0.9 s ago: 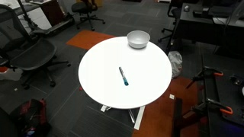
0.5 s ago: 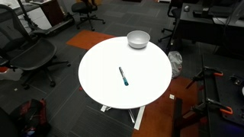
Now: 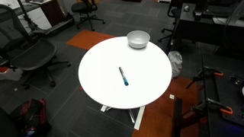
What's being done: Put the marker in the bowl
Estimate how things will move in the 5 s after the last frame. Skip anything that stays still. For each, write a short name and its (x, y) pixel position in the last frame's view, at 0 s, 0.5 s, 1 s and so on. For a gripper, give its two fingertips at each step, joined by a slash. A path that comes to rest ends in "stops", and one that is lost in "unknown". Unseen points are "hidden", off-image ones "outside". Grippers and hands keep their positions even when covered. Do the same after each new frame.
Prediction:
gripper: (203, 11)/(197, 20) (188, 28)/(175, 39) (161, 44)/(144, 51) (142, 56)/(126, 62) (135, 62)/(120, 69) (132, 64)/(119, 72) (132, 68)/(119, 75) (130, 67)/(118, 74) (129, 70)/(117, 77) (127, 72)/(120, 76) (124, 72)/(121, 74)

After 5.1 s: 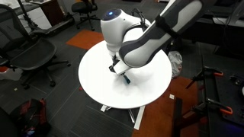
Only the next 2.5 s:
marker with teal cap: (124, 75) (126, 56) (137, 36) (142, 29) (141, 33) (137, 39)
gripper: (124, 72)/(121, 73) (127, 53)/(124, 54) (137, 34)/(135, 34) (143, 27)/(141, 28) (141, 26)/(139, 27) (141, 27)/(134, 30)

